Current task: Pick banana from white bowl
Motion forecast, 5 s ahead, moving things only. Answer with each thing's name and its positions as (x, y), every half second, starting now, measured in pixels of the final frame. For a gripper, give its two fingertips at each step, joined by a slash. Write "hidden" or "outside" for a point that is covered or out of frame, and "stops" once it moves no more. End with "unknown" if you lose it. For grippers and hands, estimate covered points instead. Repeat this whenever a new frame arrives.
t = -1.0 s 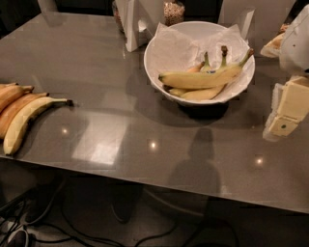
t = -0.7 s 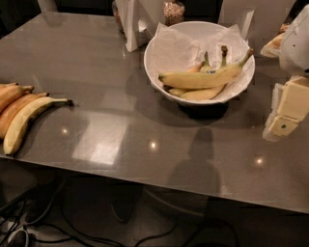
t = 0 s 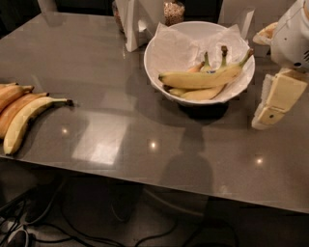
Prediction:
yellow banana: (206, 78) (206, 78) (206, 78) (206, 78) (206, 78) (206, 78) (206, 78) (207, 77) (211, 73) (219, 70) (227, 67)
robot gripper: (258, 127)/(254, 40) (238, 105)/(235, 27) (220, 85)/(216, 24) (209, 75)/(204, 41) (201, 76)/(196, 50) (198, 83)/(193, 58) (199, 90)/(193, 63) (201, 90)/(196, 70) (205, 86)/(201, 70) (213, 83)/(209, 66) (220, 80)/(216, 62)

